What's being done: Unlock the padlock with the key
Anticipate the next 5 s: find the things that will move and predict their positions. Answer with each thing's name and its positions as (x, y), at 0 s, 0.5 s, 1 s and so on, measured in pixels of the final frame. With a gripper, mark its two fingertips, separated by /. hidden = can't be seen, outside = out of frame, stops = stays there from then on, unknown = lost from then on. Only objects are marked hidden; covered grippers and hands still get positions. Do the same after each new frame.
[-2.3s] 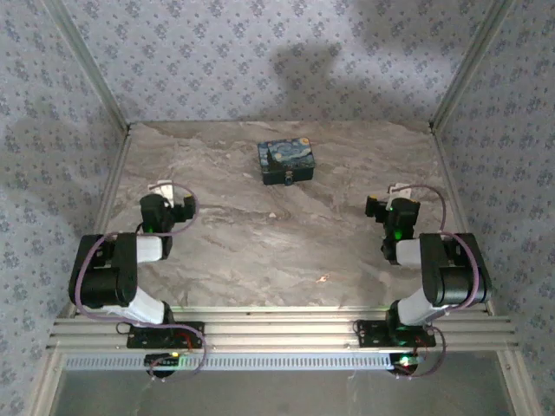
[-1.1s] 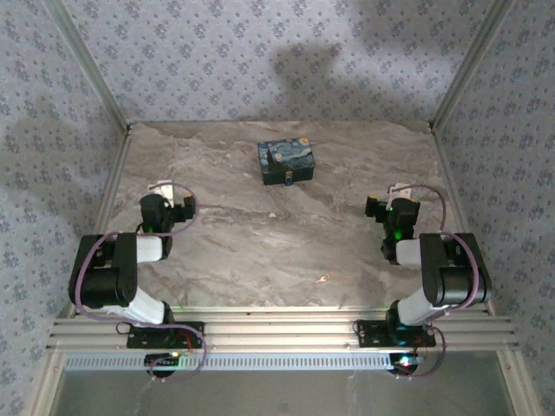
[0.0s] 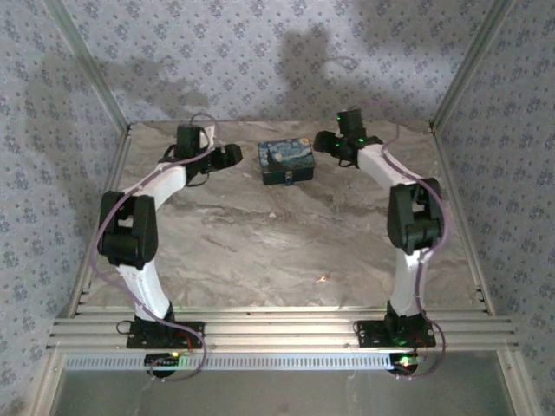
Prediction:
blue Starry Night tin box: (286, 161) (285, 161) (268, 178) (257, 187) stops
small blue padlock: (289, 182) (288, 182) (271, 198) (258, 209) stops
robot's left gripper: (224, 160)/(240, 154) (256, 169)/(264, 165) (243, 186)/(250, 181) (218, 195)/(232, 191) (279, 233)/(293, 244) (317, 262)/(327, 274) (320, 266)/(329, 278) (323, 270)/(332, 279) (323, 275)/(331, 284) (325, 278)/(326, 280) (319, 275)/(319, 275)
robot's right gripper: (320, 143)/(340, 149) (302, 154)/(311, 157) (285, 171)/(295, 173) (283, 181)/(301, 187) (344, 230)/(360, 238) (359, 247)/(373, 257) (359, 248)/(373, 258) (359, 246)/(372, 257) (358, 248)/(372, 258) (358, 248)/(372, 259) (352, 246)/(364, 257)

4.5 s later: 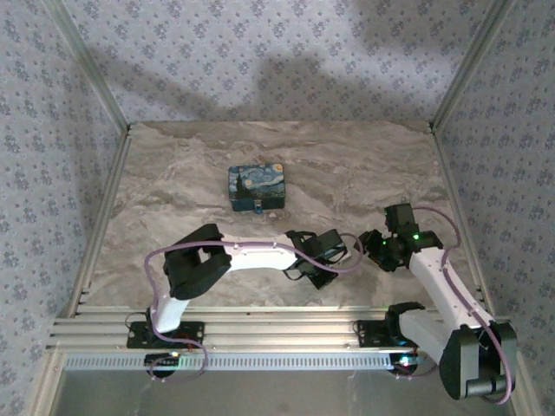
robot's left gripper: (325, 278)/(326, 279) (318, 274)/(318, 274) (309, 263)/(309, 263) (301, 244)/(301, 244) (293, 228)/(293, 228) (295, 226)/(295, 226) (297, 227)/(297, 227) (298, 232)/(298, 232) (297, 231)/(297, 231) (271, 206)/(281, 211) (268, 186)/(274, 190)
robot's right gripper: (358, 248)/(372, 259) (351, 246)/(363, 258) (340, 244)/(350, 256) (319, 244)/(327, 254) (297, 223)/(304, 236) (292, 218)/(296, 232) (290, 216)/(294, 229) (294, 221)/(295, 226) (298, 221)/(298, 221) (292, 184)/(292, 184) (275, 172)/(275, 172)

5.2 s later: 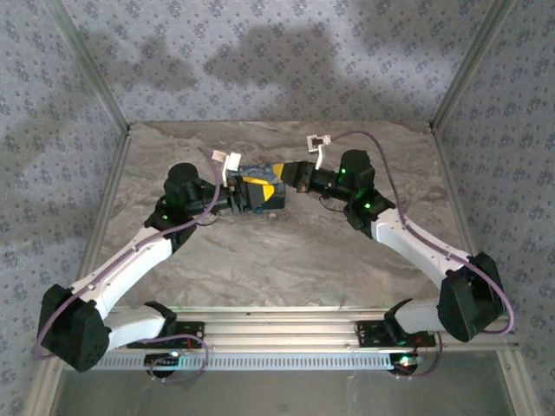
small metal key: (274, 177) (273, 178) (270, 177) (269, 182) (268, 191) (268, 200) (267, 204) (264, 200) (260, 191) (259, 191) (254, 196)
robot's left gripper: (268, 185)/(273, 188) (272, 181)/(275, 183) (274, 178)/(274, 179) (270, 185)/(270, 185) (267, 196)/(267, 196) (266, 207)/(266, 207) (267, 208)/(267, 208) (256, 198)/(258, 201) (253, 190)/(256, 194) (256, 190)/(257, 193) (252, 196)/(252, 196)
robot's right gripper: (274, 168)/(274, 168) (268, 168)/(268, 168) (266, 166)/(266, 166) (269, 169)/(273, 170) (277, 171)/(284, 168) (268, 194)/(273, 190) (264, 197)/(265, 195) (262, 191)/(262, 191) (259, 179)/(259, 179) (255, 180)/(255, 180) (254, 181)/(261, 179)

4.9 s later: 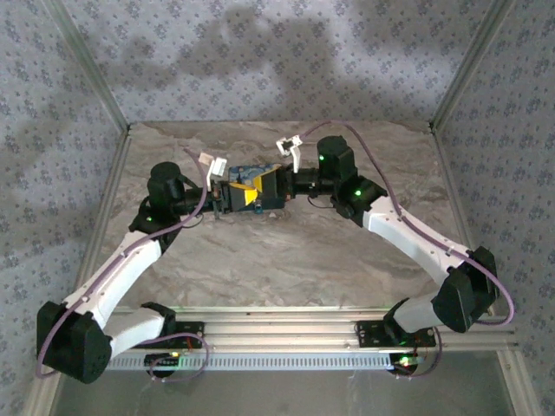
small metal key: (258, 192) (242, 211) hidden hidden hidden hidden (254, 222) hidden hidden hidden hidden
robot's left gripper: (256, 193)/(256, 193) (241, 217)/(241, 217) (233, 237)/(233, 237) (232, 243)/(232, 243) (233, 242)/(233, 242) (243, 240)/(243, 240) (254, 230)/(254, 230) (241, 224)/(241, 224) (232, 230)/(232, 230) (231, 234)/(231, 234) (231, 236)/(231, 236)
robot's right gripper: (254, 181)/(256, 181) (259, 187)/(274, 187) (254, 212)/(271, 210) (253, 210)/(268, 209) (257, 207)/(260, 207) (274, 203)/(277, 204) (264, 208)/(264, 208) (263, 213)/(272, 214) (254, 214)/(269, 214) (253, 208)/(268, 208) (256, 206)/(269, 207)

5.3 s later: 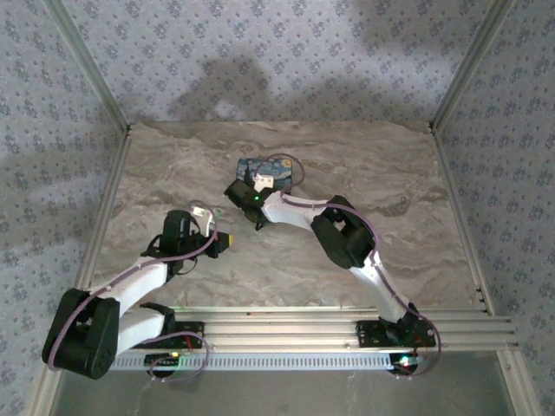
blue Starry Night tin box: (264, 182) (265, 183) (263, 192) (258, 194) (259, 194) (261, 193) (263, 192) (270, 188) stops
small metal key: hidden hidden (250, 231) (257, 221) (258, 218) (258, 216) (258, 215) hidden (243, 212) hidden hidden
robot's left gripper: (231, 237)/(231, 237) (234, 236)/(234, 236) (248, 235)/(248, 235) (256, 225)/(256, 225) (255, 221)/(255, 221) (256, 220)/(256, 220) (255, 220)/(255, 220) (242, 231)/(242, 231) (238, 218)/(238, 218) (251, 206)/(251, 206) (250, 202)/(250, 202)
robot's right gripper: (263, 204)/(267, 204) (266, 204)/(270, 205) (264, 209)/(268, 210) (259, 209)/(263, 212) (258, 209)/(262, 212) (258, 209)/(262, 211) (260, 208)/(264, 210) (267, 213)/(275, 216) (266, 192)/(281, 197) (252, 192)/(262, 197) (251, 195)/(260, 201)

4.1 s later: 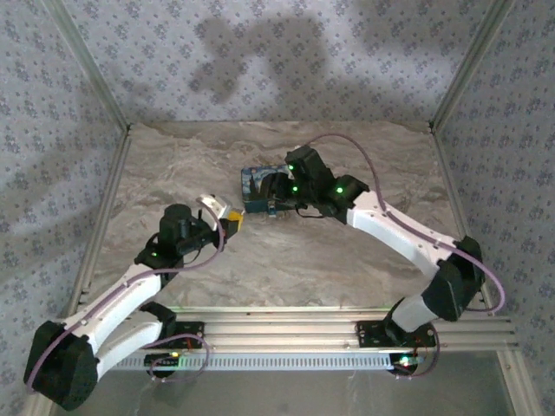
small metal key: (243, 212) hidden hidden hidden (250, 218) (253, 202) (255, 197) stops
robot's left gripper: (241, 217)/(241, 217) (251, 205)/(251, 205) (249, 203)/(249, 203) (249, 204)/(249, 204) (230, 199)/(242, 209) (246, 189)/(248, 195) (252, 192)/(252, 198) (253, 188)/(254, 193) (255, 190)/(256, 194) (254, 194)/(254, 194) (254, 196)/(254, 196)
robot's right gripper: (264, 188)/(278, 193) (254, 192)/(263, 197) (250, 196)/(258, 201) (250, 197)/(251, 197) (258, 183)/(259, 183) (250, 184)/(250, 183) (248, 183)/(248, 183) (251, 184)/(251, 184) (250, 183)/(250, 183) (249, 184)/(252, 179) (249, 184)/(255, 178)

